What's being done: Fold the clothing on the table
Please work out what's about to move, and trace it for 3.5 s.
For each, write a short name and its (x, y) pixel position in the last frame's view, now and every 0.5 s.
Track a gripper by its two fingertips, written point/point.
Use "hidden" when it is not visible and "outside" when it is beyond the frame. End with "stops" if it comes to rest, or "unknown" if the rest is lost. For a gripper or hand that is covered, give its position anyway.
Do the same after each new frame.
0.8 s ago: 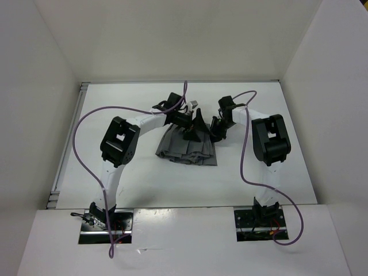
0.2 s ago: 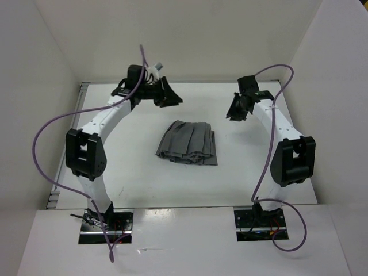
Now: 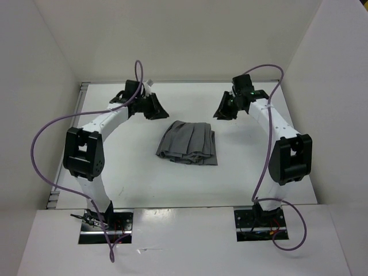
robot's left gripper: (168, 116)/(169, 115) (172, 133)/(173, 132) (176, 134)/(177, 134) (177, 136)/(178, 135) (176, 136)/(178, 136) (175, 134)/(178, 133) (161, 139)/(168, 137) (146, 143)/(157, 138)
robot's right gripper: (214, 117)/(217, 118) (202, 134)/(204, 135) (206, 137)/(208, 138) (185, 129)/(185, 129) (175, 141)/(175, 141) (176, 149)/(176, 149) (215, 127)/(218, 129) (234, 141)/(238, 149)

